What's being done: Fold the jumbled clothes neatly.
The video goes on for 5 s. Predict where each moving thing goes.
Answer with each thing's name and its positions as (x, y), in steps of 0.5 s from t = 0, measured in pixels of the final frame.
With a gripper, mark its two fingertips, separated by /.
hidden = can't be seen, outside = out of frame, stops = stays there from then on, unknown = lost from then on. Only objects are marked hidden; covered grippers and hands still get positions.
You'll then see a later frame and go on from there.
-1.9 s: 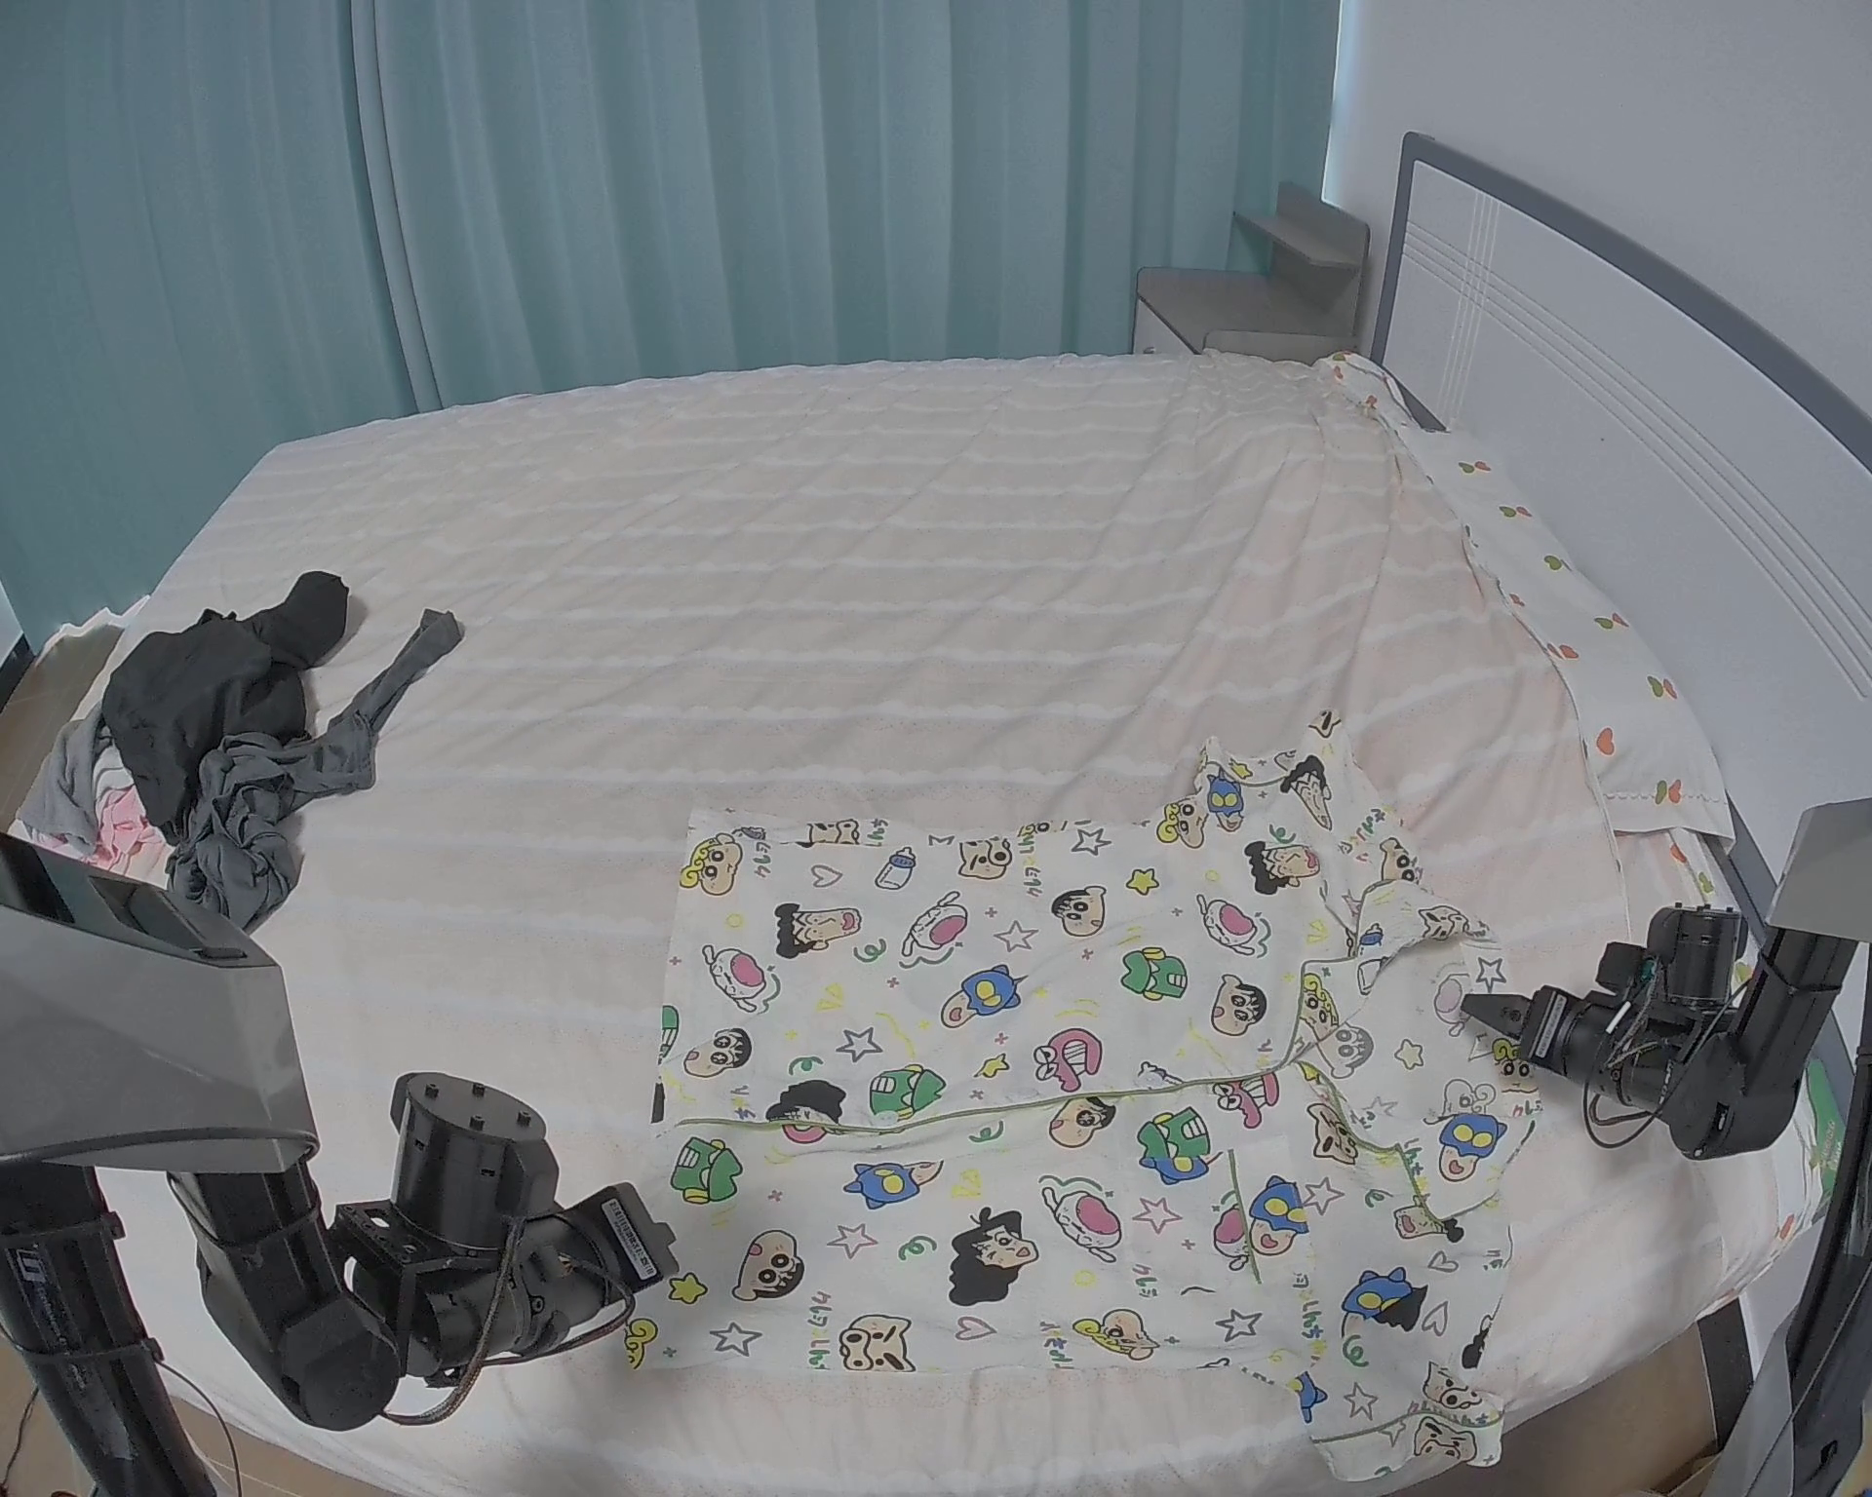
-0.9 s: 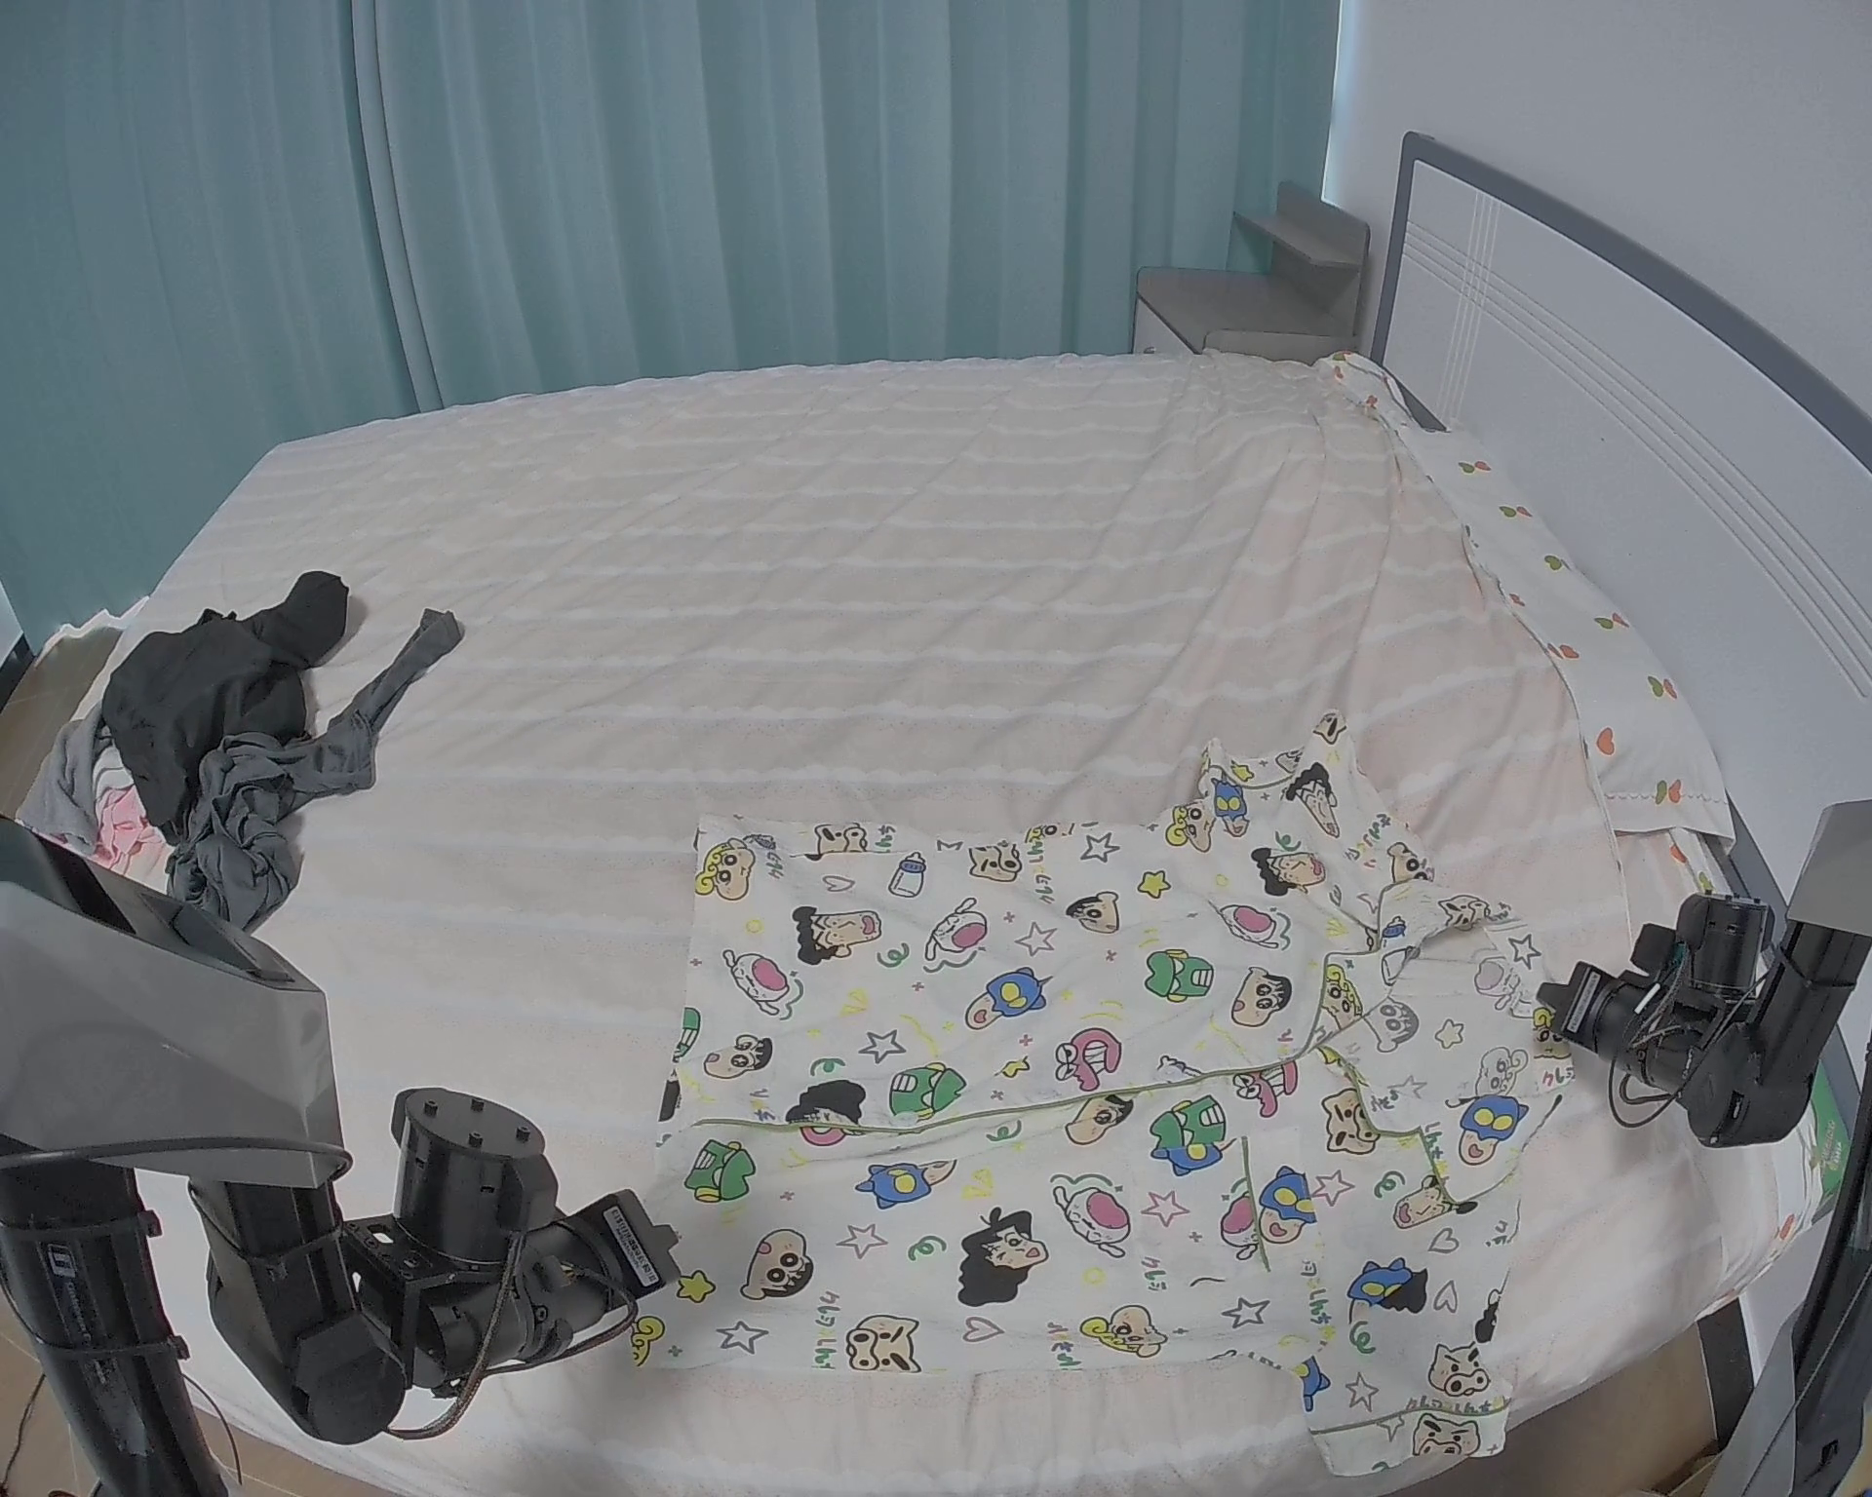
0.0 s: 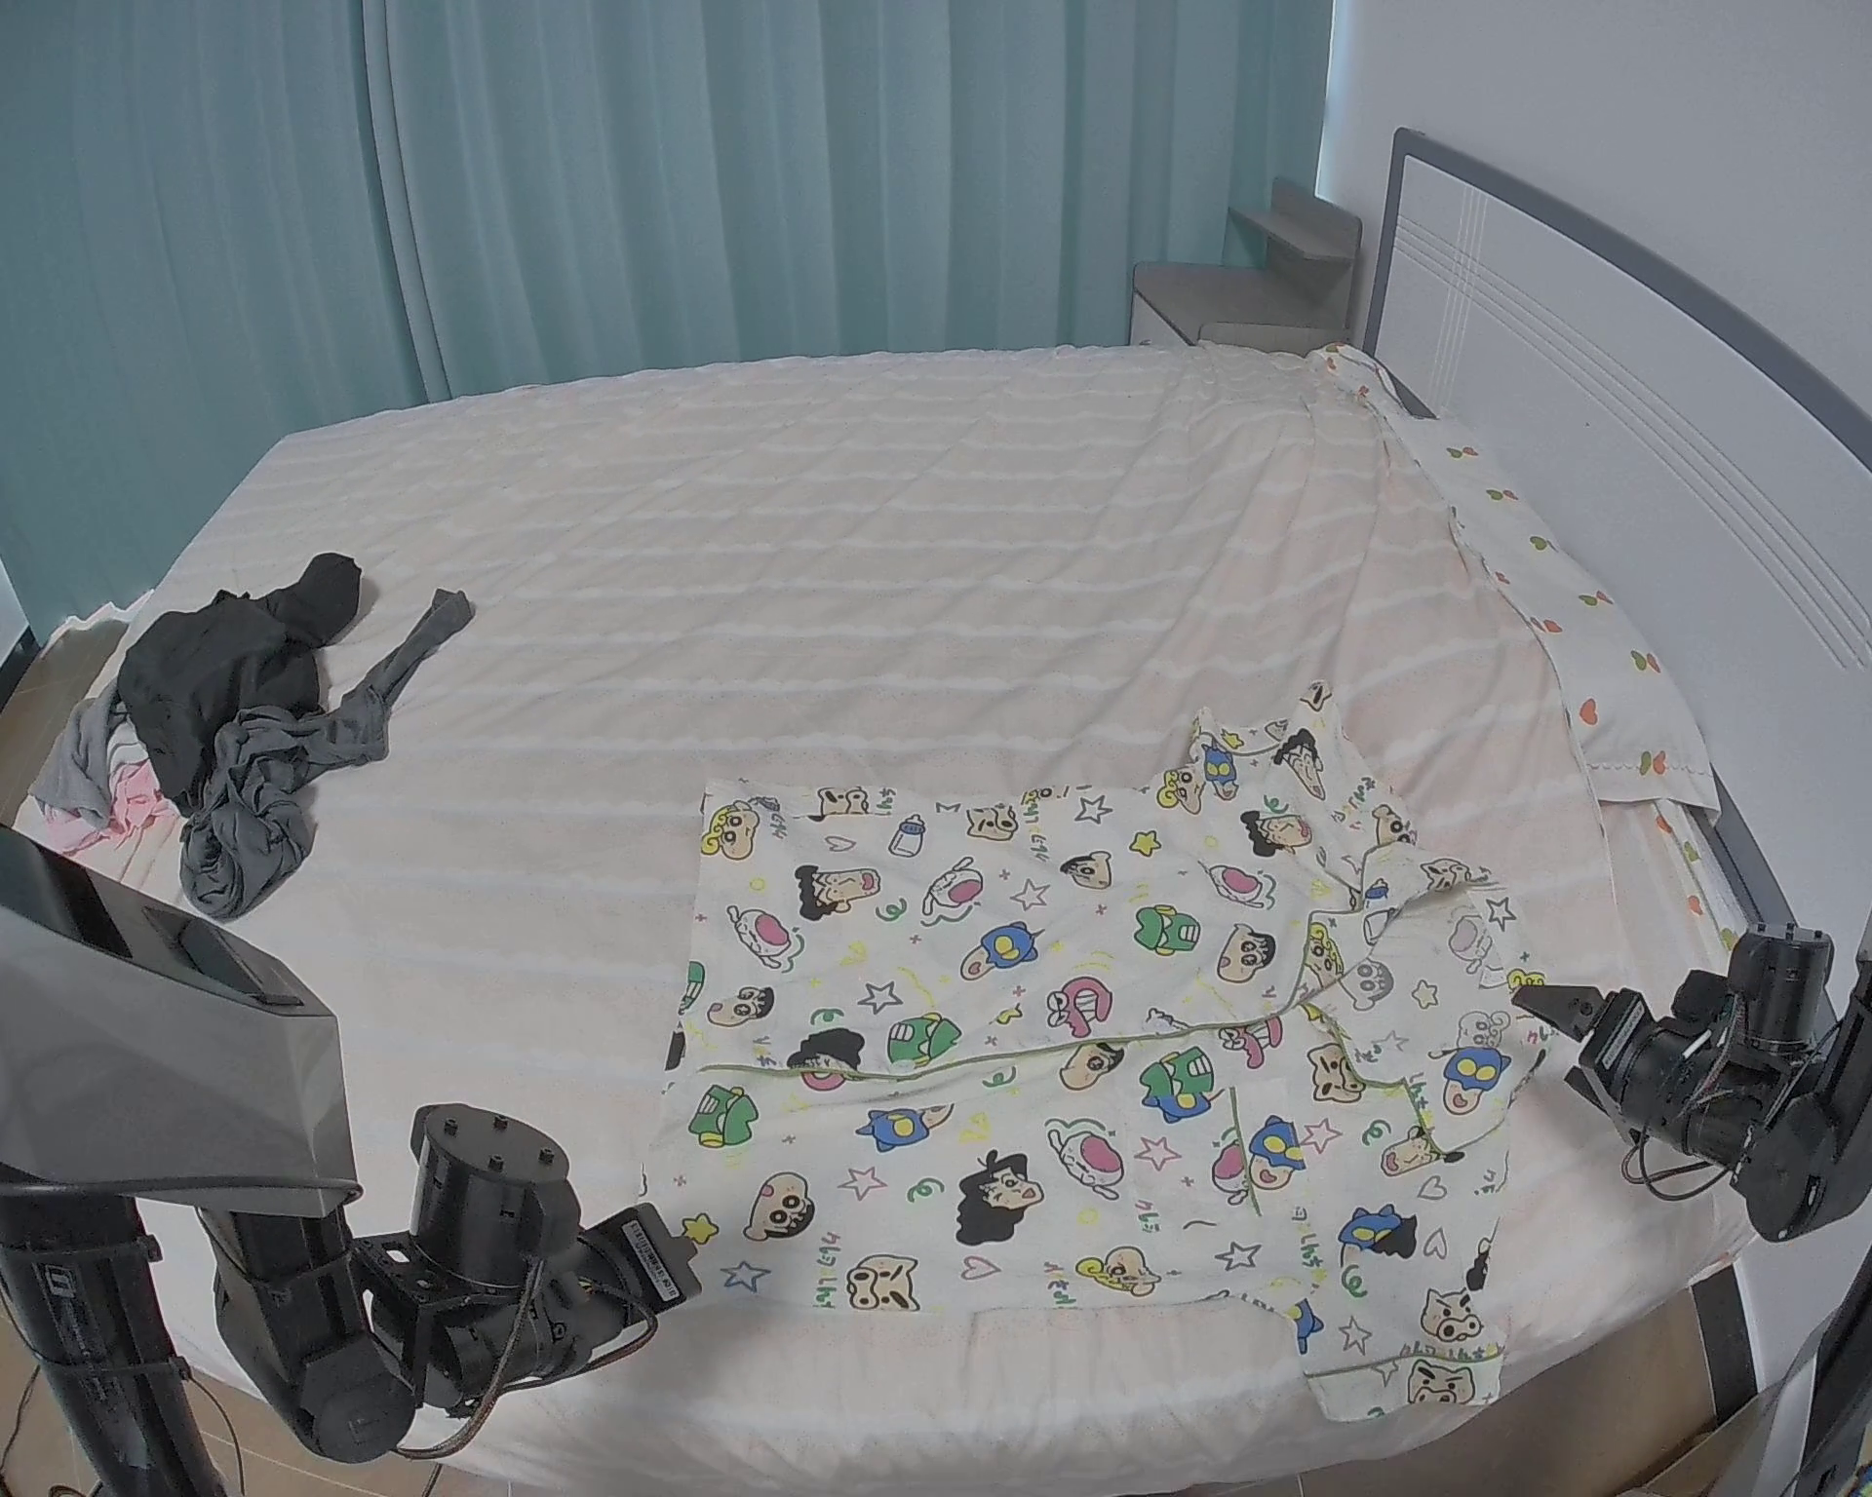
white cartoon-print pajama shirt: (1114, 1047) (1106, 962) (1106, 953) (1106, 953) (1105, 953) (1103, 953) (1100, 953) (1099, 954) (1096, 958) (1093, 971) (1090, 1000)
robot's left gripper: (683, 1245)/(688, 1242) (685, 1247)/(698, 1240) (654, 1222)/(754, 1144) (670, 1180)/(763, 1096) (715, 1142)/(721, 1137) (705, 1148)/(709, 1144) (693, 1145)/(698, 1141) (695, 1146)/(699, 1142) (688, 1155)/(693, 1152) (683, 1179)/(688, 1175) (665, 1229)/(670, 1226)
robot's right gripper: (1524, 982)/(1574, 1059) (1515, 1023)/(1557, 1100) (1514, 1028)/(1556, 1104) (1509, 1031)/(1552, 1106) (1487, 1079)/(1543, 1138) (1454, 1174)/(1528, 1198) (1402, 1233)/(1479, 1233) (1366, 1268)/(1438, 1262) (1422, 1261)/(1425, 1262) (1419, 1311)/(1423, 1312) (1433, 1340)/(1436, 1340)

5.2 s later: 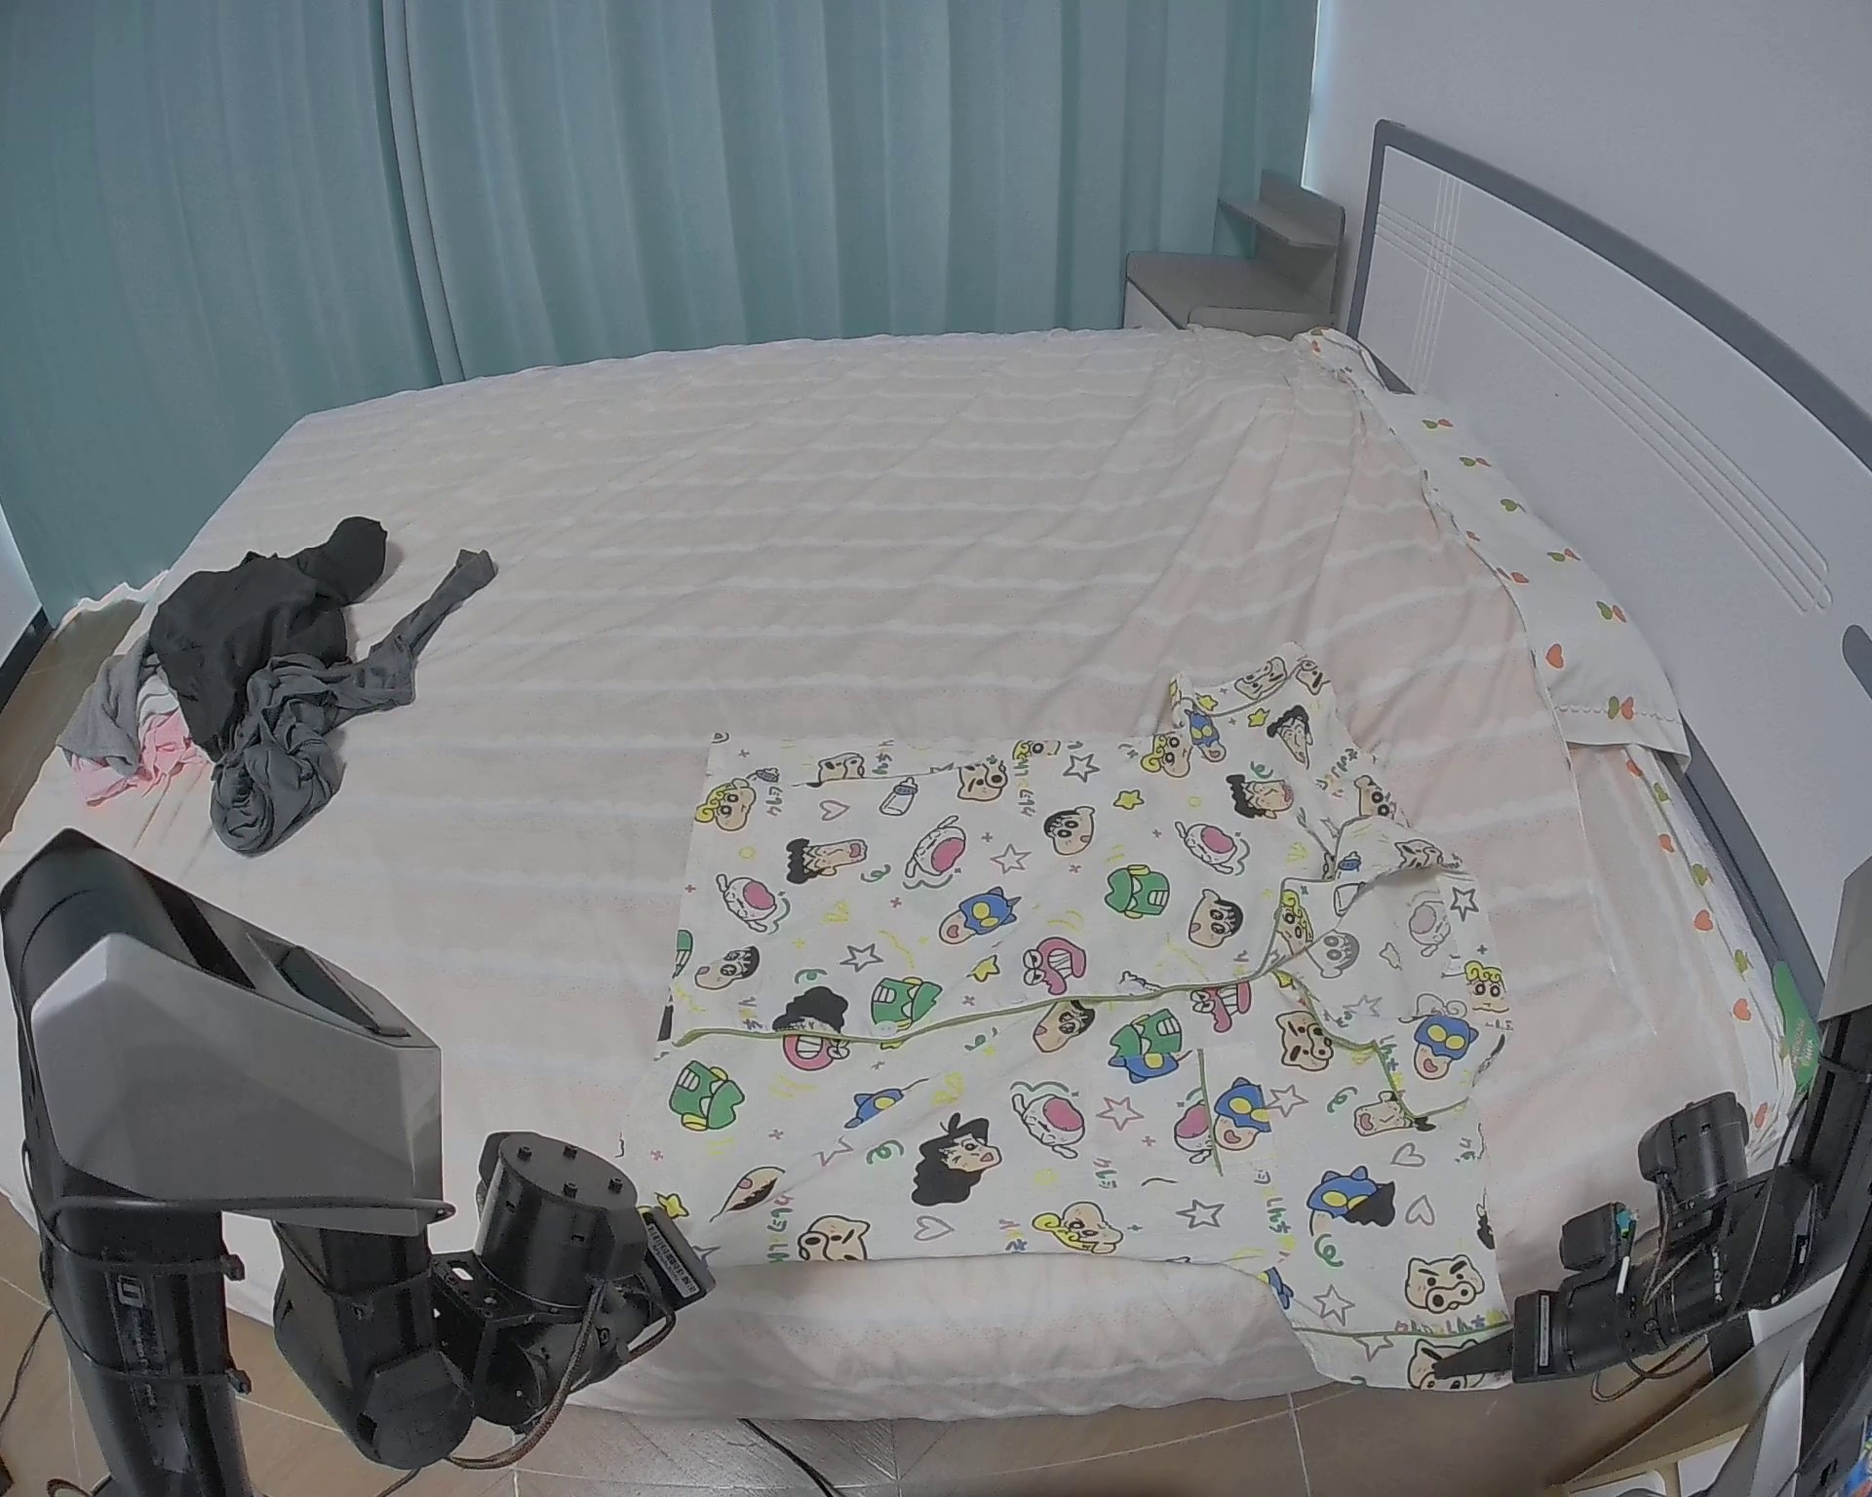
white cartoon-print pajama shirt: (1088, 1012) (1084, 1045) (1086, 1043) (1093, 1012) (1094, 982) (1089, 970) stops
robot's left gripper: (663, 1246)/(669, 1243) (652, 1310)/(657, 1308) (681, 1245)/(687, 1243) (718, 1125)/(724, 1122) (708, 1025)/(714, 1021) (683, 1015)/(688, 1011) (682, 1015)/(687, 1011) (638, 1036)/(739, 952) (593, 972)/(691, 875) (594, 1071)/(682, 964) (656, 1146)/(734, 1035)
robot's right gripper: (1441, 1365)/(1445, 1364) (1471, 1402)/(1474, 1401) (1489, 1319)/(1492, 1319) (1515, 1163)/(1518, 1163) (1503, 1068)/(1505, 1069) (1473, 1021)/(1475, 1021) (1452, 1007)/(1454, 1008) (1441, 1001)/(1443, 1003) (1424, 988)/(1451, 1007) (1469, 944)/(1511, 1011) (1411, 989)/(1438, 1083)

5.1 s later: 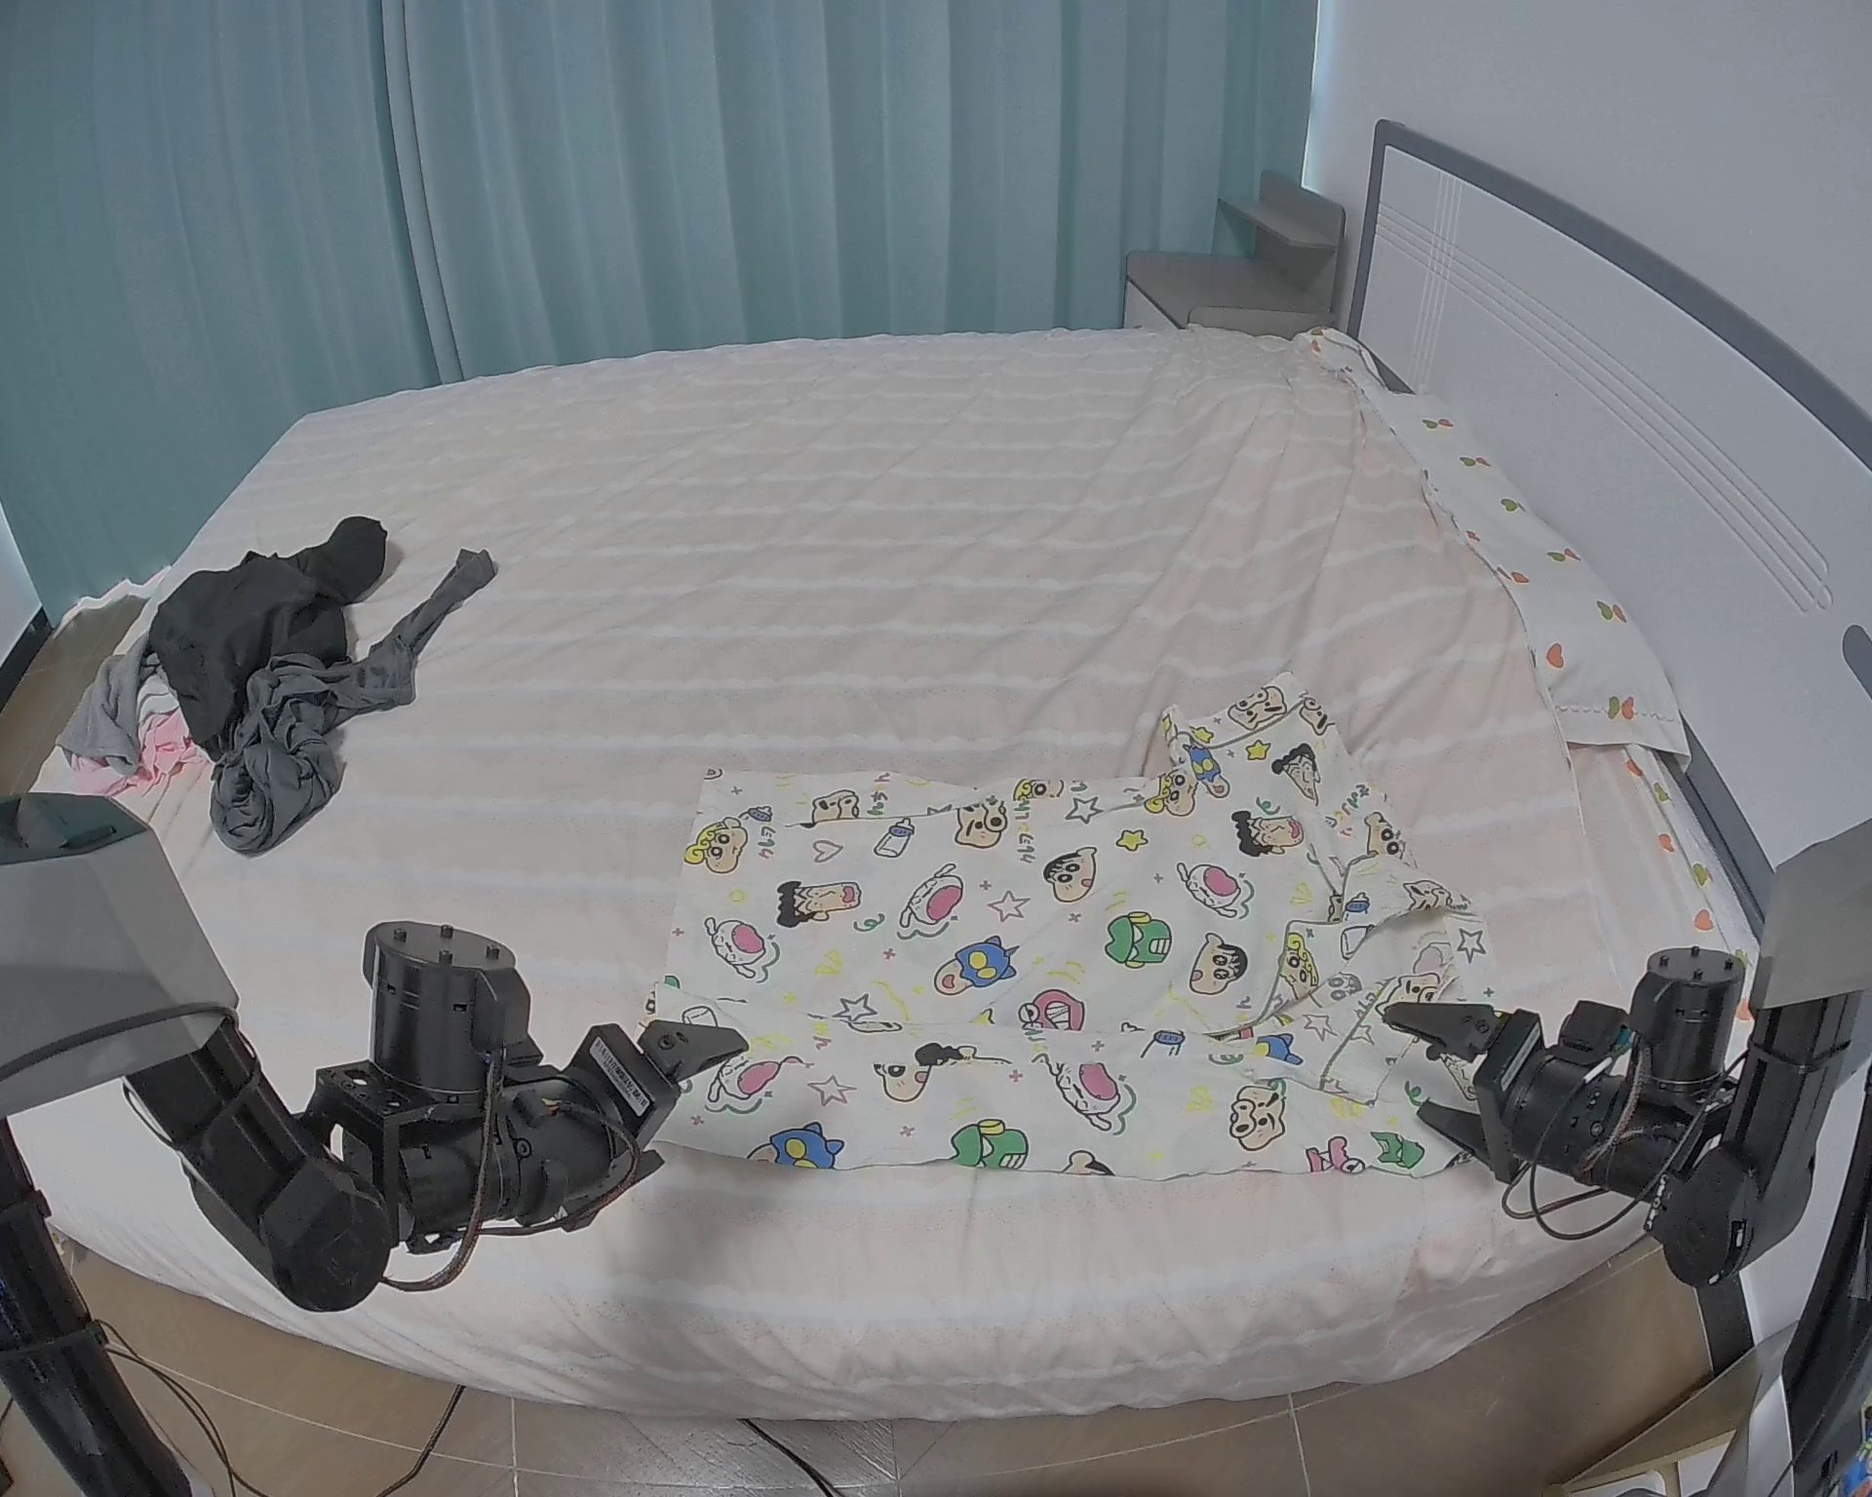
robot's right gripper: (1390, 1004)/(1422, 1096) (1393, 1015)/(1436, 1099) (1438, 996)/(1476, 1084) (1441, 932)/(1472, 1030) (1361, 995)/(1404, 1087) (1339, 990)/(1376, 1087) (1362, 1041)/(1364, 1046) (1363, 1018)/(1365, 1022) (1372, 1031)/(1375, 1035) (1363, 1059)/(1366, 1063) (1342, 1095)/(1346, 1099)

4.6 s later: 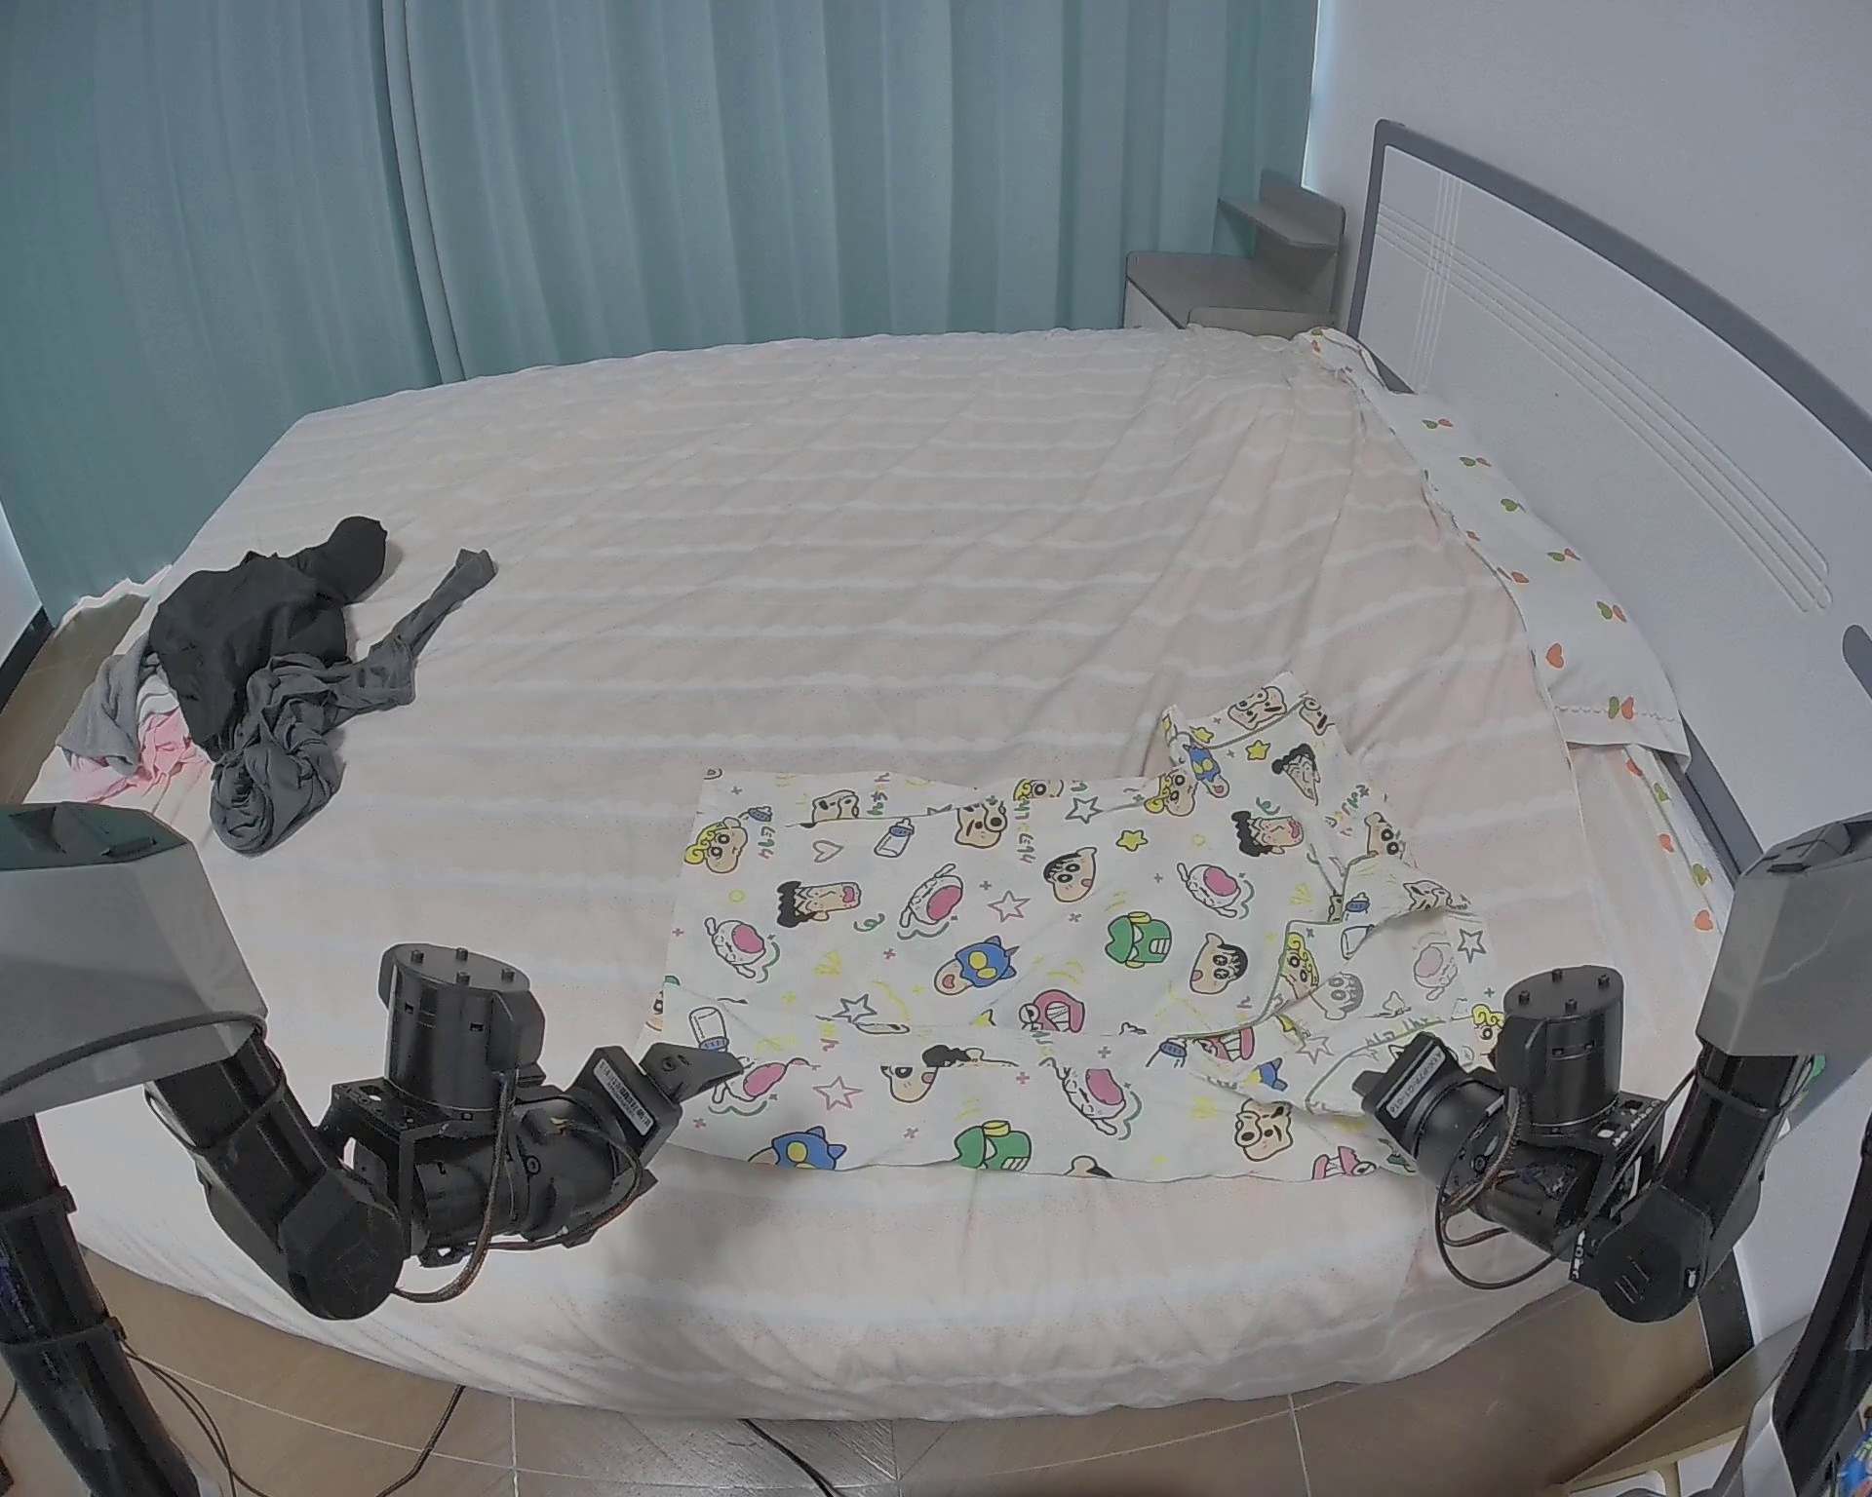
robot's right gripper: (1362, 1068)/(1365, 1072) (1338, 1101)/(1342, 1105) (1305, 1065)/(1376, 1157) (1393, 1048)/(1464, 1120) (1407, 1034)/(1487, 1077) (1391, 1015)/(1471, 1059) (1437, 1041)/(1440, 1043) (1456, 1062)/(1460, 1064) (1459, 1118)/(1462, 1120) (1444, 1175)/(1448, 1177) (1431, 1161)/(1468, 1183)

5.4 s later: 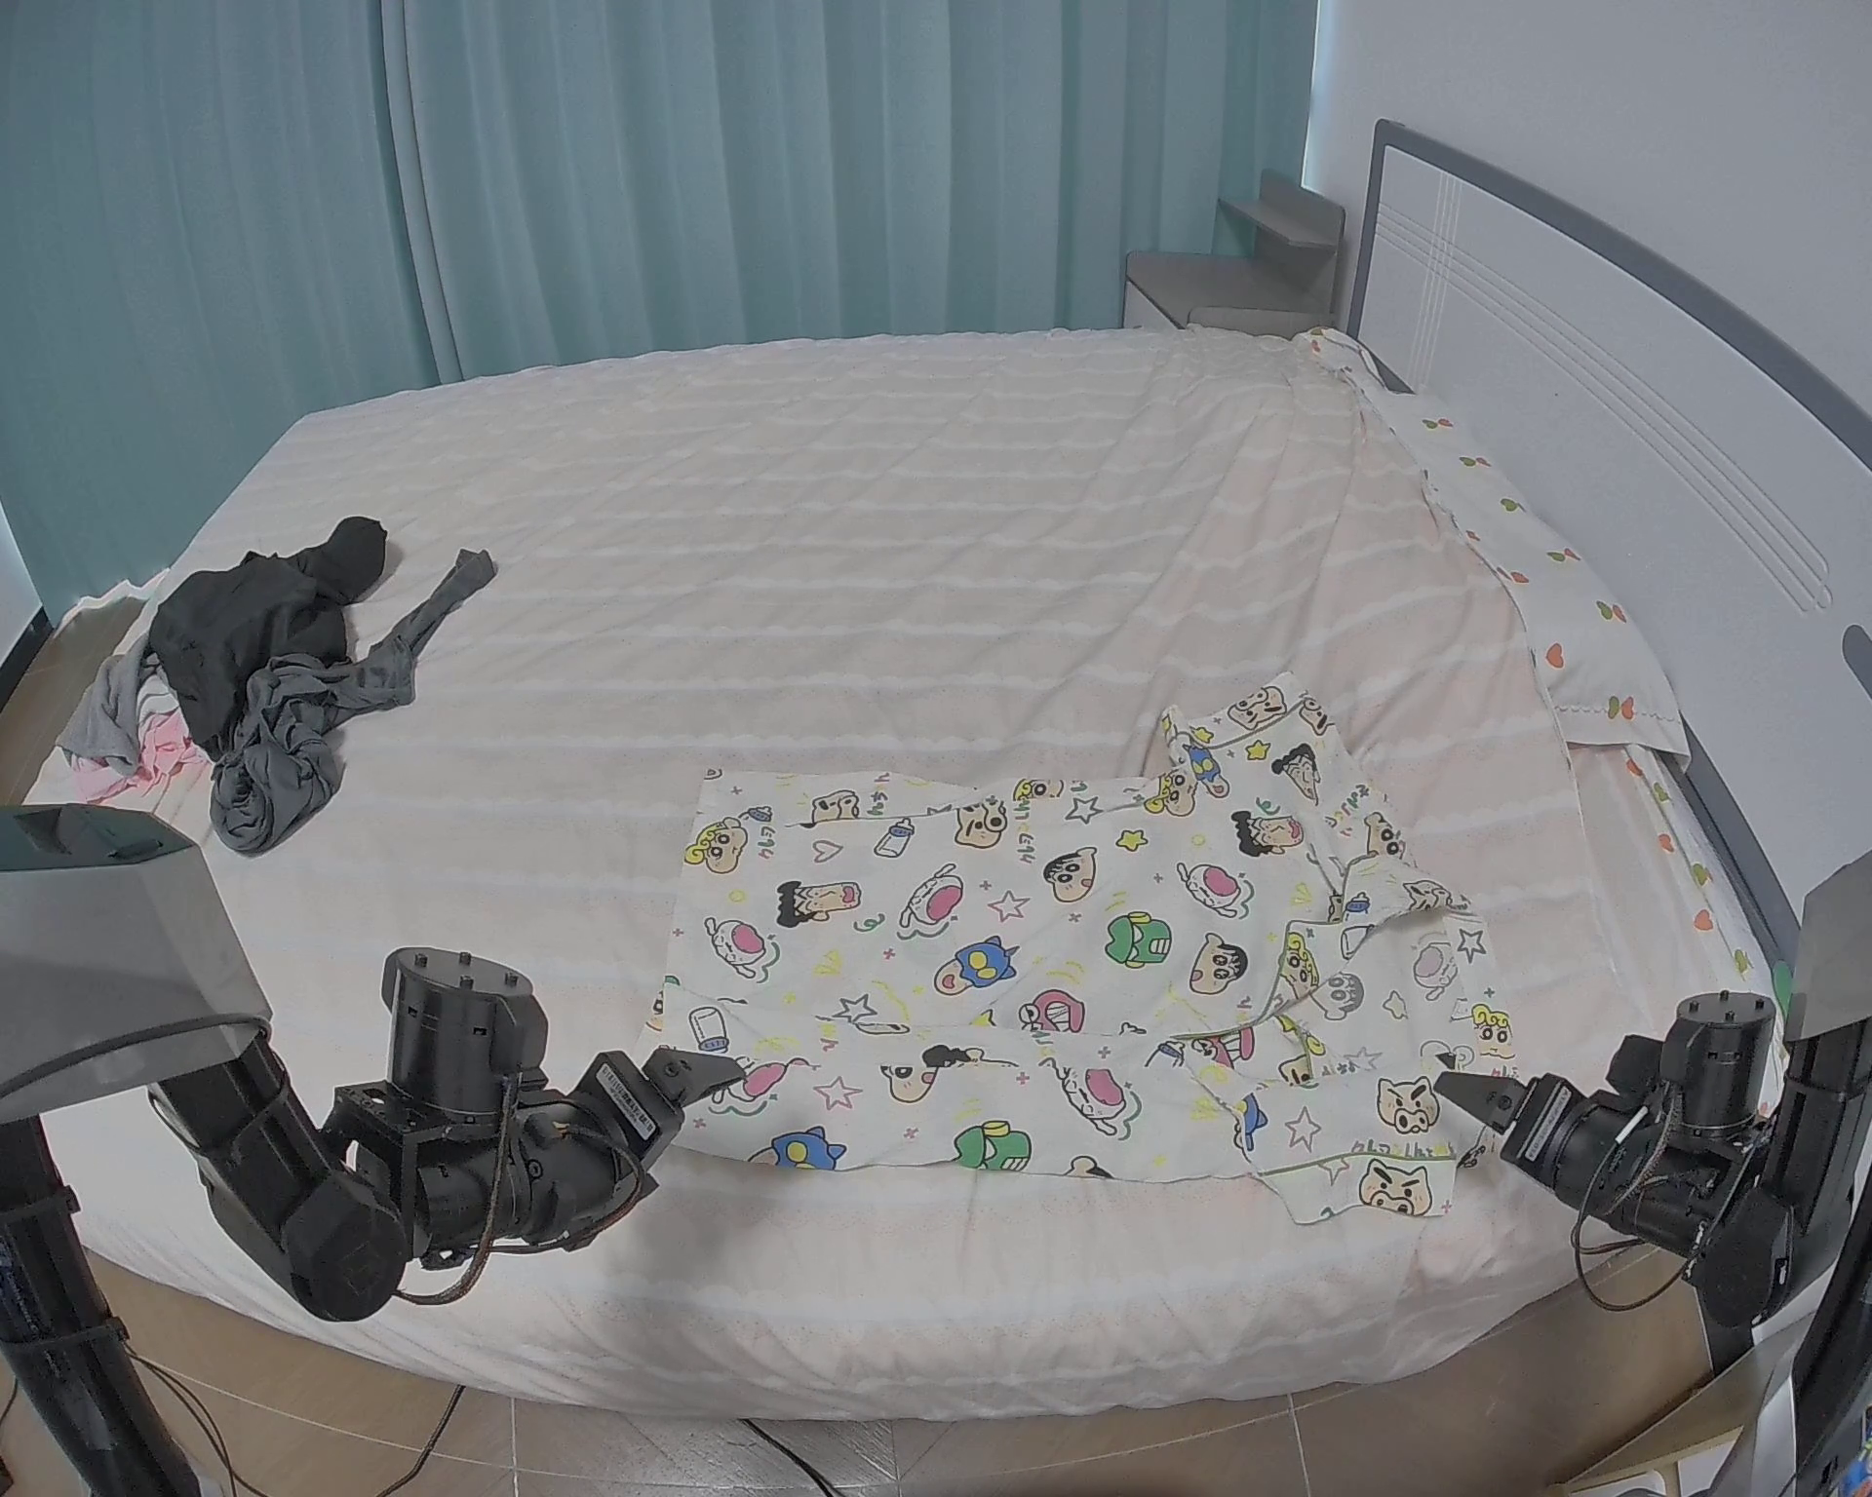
white cartoon-print pajama shirt: (1091, 976) (1091, 976) (1088, 974) (1088, 974) (1091, 1006) (1099, 1094) (1076, 1117) (984, 1129) (954, 1171) (954, 1206) (954, 1213)
robot's left gripper: (650, 1174)/(731, 1069) (650, 1175)/(731, 1070) (650, 1174)/(730, 1068) (641, 1167)/(727, 1067) (656, 1179)/(753, 1086) (657, 1180)/(754, 1088) (668, 1181)/(767, 1091) (653, 1151)/(750, 1057) (652, 1153)/(750, 1060) (584, 1060)/(711, 1017) (528, 1026)/(650, 1048)
robot's right gripper: (1440, 1071)/(1514, 1126) (1309, 1074)/(1386, 1124) (1318, 1028)/(1387, 1087) (1352, 989)/(1412, 1059) (1415, 961)/(1461, 1041) (1418, 959)/(1465, 1038) (1417, 959)/(1464, 1039) (1412, 969)/(1460, 1047) (1406, 978)/(1457, 1053) (1395, 998)/(1450, 1069) (1377, 1031)/(1438, 1095)

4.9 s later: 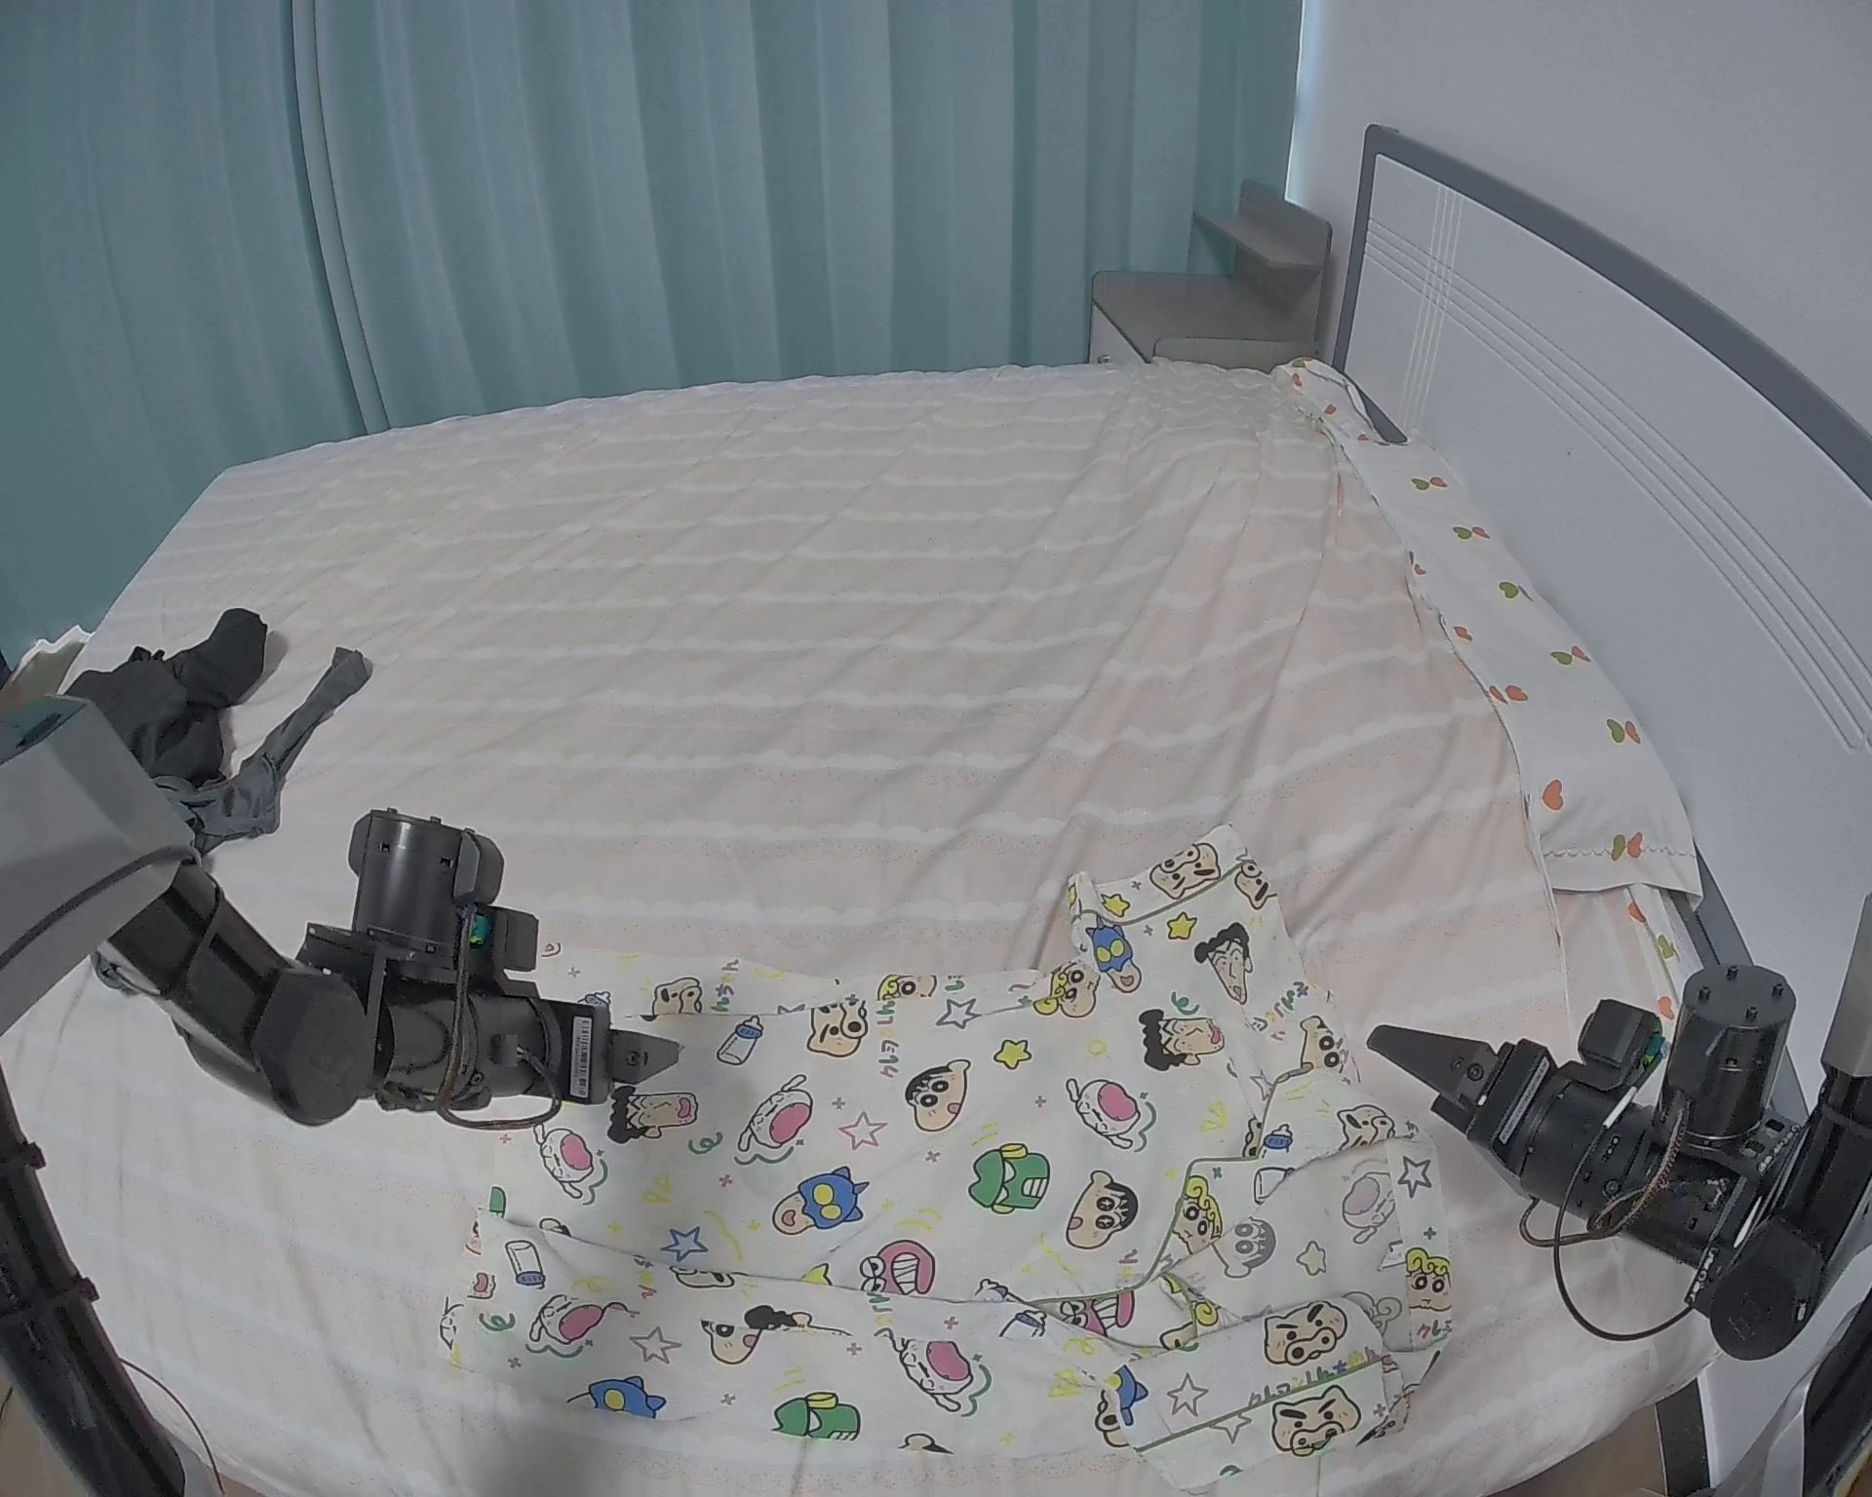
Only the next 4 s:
robot's left gripper: (531, 1028)/(659, 1046) (543, 1037)/(655, 1050) (544, 1017)/(654, 1018) (511, 990)/(620, 990) (511, 993)/(621, 993) (540, 992)/(649, 993) (599, 1005)/(631, 1004) (600, 974)/(605, 973) (577, 938)/(582, 937)
robot's right gripper: (1380, 1024)/(1440, 1090) (1358, 1046)/(1421, 1106) (1356, 1049)/(1419, 1109) (1354, 1049)/(1420, 1109) (1353, 1050)/(1418, 1110) (1352, 1051)/(1418, 1110) (1360, 1041)/(1424, 1102) (1320, 892)/(1407, 936) (1241, 903)/(1334, 919)

